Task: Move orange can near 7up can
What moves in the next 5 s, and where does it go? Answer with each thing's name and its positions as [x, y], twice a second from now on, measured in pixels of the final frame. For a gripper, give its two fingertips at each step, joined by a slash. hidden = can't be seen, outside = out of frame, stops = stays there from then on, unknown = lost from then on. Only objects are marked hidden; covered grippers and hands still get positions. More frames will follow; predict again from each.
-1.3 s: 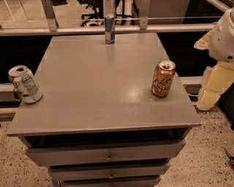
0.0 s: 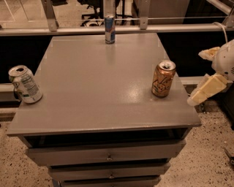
orange can: [163, 79] [163, 79] [163, 79] [163, 78] [160, 73] [159, 67] [159, 65] [122, 60] [92, 62] [68, 70] [54, 75]
robot gripper: [190, 102]/[200, 54] [181, 98]/[193, 56] [170, 95]/[182, 59] [160, 85]/[171, 65] [154, 77]/[165, 63] [152, 72]/[164, 56] [152, 70]/[163, 54] [115, 66]/[125, 46] [85, 68]/[95, 49] [60, 76]/[69, 57] [45, 81]/[54, 62]

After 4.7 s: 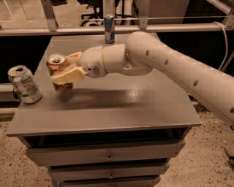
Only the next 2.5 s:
orange can: [60, 73] [52, 76] [48, 77] [47, 78] [49, 78] [50, 78]
robot gripper: [52, 79]/[61, 60] [43, 82]/[52, 63] [39, 83]/[48, 64] [38, 85]/[49, 63] [42, 91]/[56, 58] [44, 95]/[61, 55]

